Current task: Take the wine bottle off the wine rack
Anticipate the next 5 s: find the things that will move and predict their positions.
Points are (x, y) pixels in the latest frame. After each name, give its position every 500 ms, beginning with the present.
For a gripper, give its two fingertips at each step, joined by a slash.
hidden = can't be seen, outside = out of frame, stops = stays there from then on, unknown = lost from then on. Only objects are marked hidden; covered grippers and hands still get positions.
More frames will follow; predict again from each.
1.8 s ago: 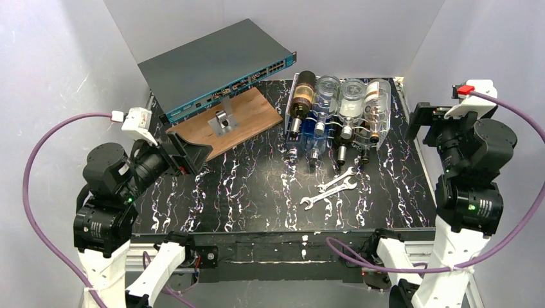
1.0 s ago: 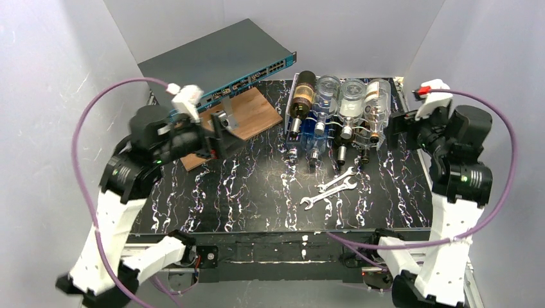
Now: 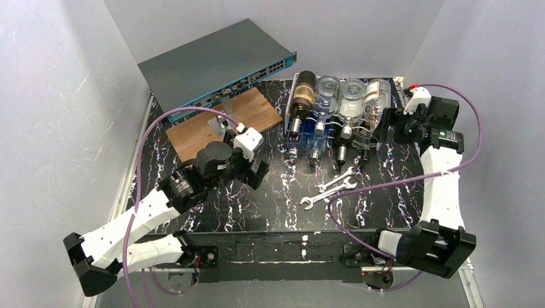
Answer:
robot's right gripper: (374, 132)/(399, 132) (373, 130)/(393, 132) (370, 128)/(386, 132) (370, 127)/(385, 131) (369, 128)/(383, 133) (369, 129)/(381, 134) (369, 128)/(378, 135) stops

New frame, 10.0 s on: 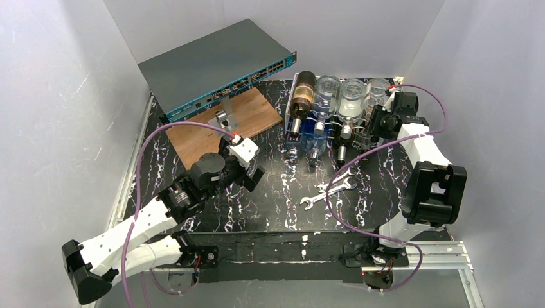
robot's left gripper: (244, 150)/(265, 169) (244, 150)/(265, 169) (244, 150)/(265, 169) (244, 150)/(265, 169) (244, 150)/(265, 169) (244, 150)/(265, 169) (244, 150)/(265, 169) (244, 150)/(265, 169) (244, 150)/(265, 169) (245, 150)/(265, 170) (286, 156)/(304, 169)
robot's right gripper: (367, 130)/(377, 133) (367, 132)/(377, 135) (373, 131)/(382, 134) (373, 132)/(383, 135) (373, 133)/(383, 136) stops

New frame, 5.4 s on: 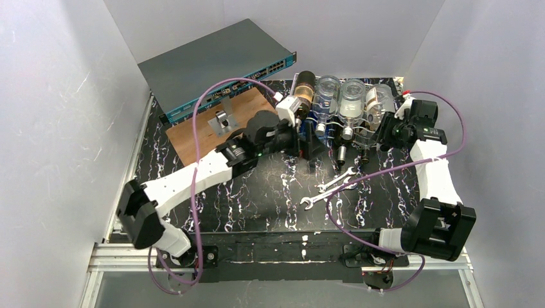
clear glass wine bottle: (380, 109) (379, 108) (378, 107) (377, 105) (376, 105) (376, 105) (373, 106) (369, 106) (365, 106) (355, 107) (343, 109)
robot's left gripper: (309, 143)/(328, 149) (332, 140)/(351, 133) (338, 128)/(355, 116) (346, 125)/(361, 111) (357, 117)/(371, 102) (361, 121)/(374, 106) (364, 116)/(377, 100) (363, 116)/(376, 100) (358, 118)/(372, 103) (349, 122)/(363, 107) (334, 128)/(348, 113)
robot's right gripper: (373, 137)/(383, 140) (373, 136)/(383, 138) (370, 135)/(380, 138) (369, 134)/(378, 137) (369, 134)/(379, 137) (368, 135)/(378, 137) (367, 134)/(377, 136) (364, 135)/(374, 135) (361, 137)/(371, 137) (354, 141)/(363, 141) (342, 147)/(351, 145)

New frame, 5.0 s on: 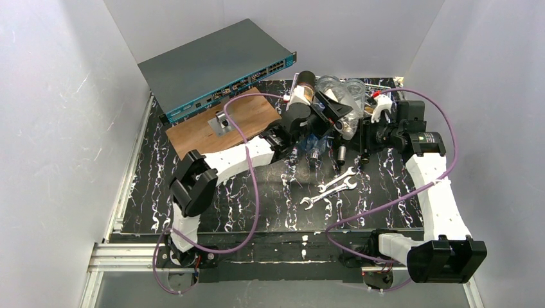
clear glass wine bottle: (342, 109) (331, 118) (318, 128) (303, 137) (288, 152) (276, 167) (275, 177) (276, 184) (276, 188) stops
robot's left gripper: (340, 125)/(354, 110) (328, 133)/(342, 118) (319, 144)/(334, 130) (305, 153)/(321, 139) (294, 162)/(309, 149) (288, 174)/(303, 162) (283, 189)/(296, 175) (284, 198)/(296, 183) (285, 204)/(294, 187) (285, 207)/(293, 190) (292, 214)/(297, 194)
robot's right gripper: (346, 144)/(355, 143) (338, 152)/(346, 149) (331, 163)/(339, 159) (320, 174)/(327, 168) (312, 182)/(318, 175) (308, 193)/(313, 186) (305, 204)/(309, 195) (306, 210)/(311, 202) (308, 211)/(312, 203) (307, 212)/(311, 203) (307, 207)/(310, 198)

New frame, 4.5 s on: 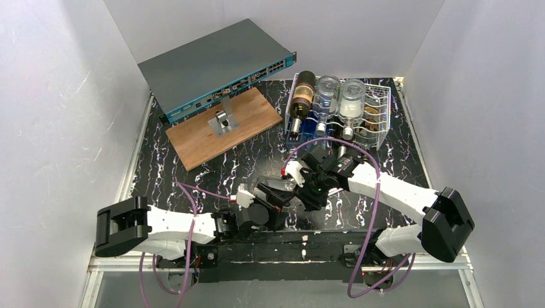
clear glass wine bottle: (276, 191) (278, 191) (280, 195) (278, 186) (275, 182) (272, 181) stops
robot's left gripper: (289, 213)/(296, 194) (282, 216)/(288, 196) (238, 204)/(255, 200) (228, 180)/(253, 181) (251, 182)/(266, 202) (263, 172)/(276, 195) (265, 173)/(277, 196) (264, 174)/(276, 194) (263, 176)/(275, 194) (260, 176)/(274, 192) (252, 171)/(270, 188)
robot's right gripper: (307, 209)/(310, 200) (310, 206)/(314, 196) (319, 195)/(320, 184) (315, 173)/(313, 162) (308, 173)/(307, 162) (303, 179)/(303, 168) (301, 176)/(303, 166) (299, 177)/(301, 168) (288, 173)/(290, 164) (283, 181)/(285, 165) (289, 176)/(292, 154)

